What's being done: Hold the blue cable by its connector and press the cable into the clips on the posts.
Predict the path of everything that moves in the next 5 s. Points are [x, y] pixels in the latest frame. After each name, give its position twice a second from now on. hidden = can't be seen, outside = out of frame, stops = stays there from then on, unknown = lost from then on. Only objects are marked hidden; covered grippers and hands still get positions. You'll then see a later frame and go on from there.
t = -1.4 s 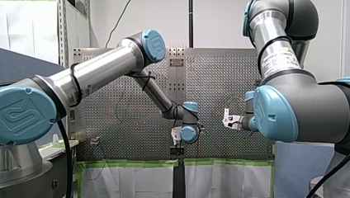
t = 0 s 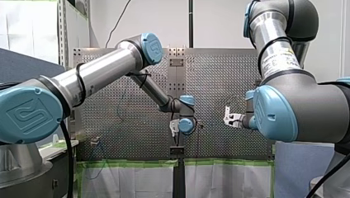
robot's left gripper: [194, 121] [191, 122] [189, 124] [190, 128] [193, 126] [198, 128] [200, 128] [199, 128] [199, 128] [200, 126] [195, 115]

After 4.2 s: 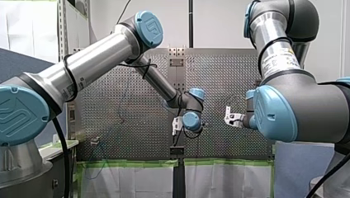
blue cable: [155, 132] [155, 128] [155, 124] [155, 118] [155, 112] [154, 106] [153, 103] [151, 98] [152, 94] stops
robot's left gripper: [199, 128] [199, 122] [192, 114] [185, 109] [179, 102] [168, 97] [155, 98] [150, 91] [151, 85] stops
robot's right gripper: [233, 121] [233, 121] [233, 122] [233, 122] [233, 122] [233, 122] [236, 114] [240, 99] stops

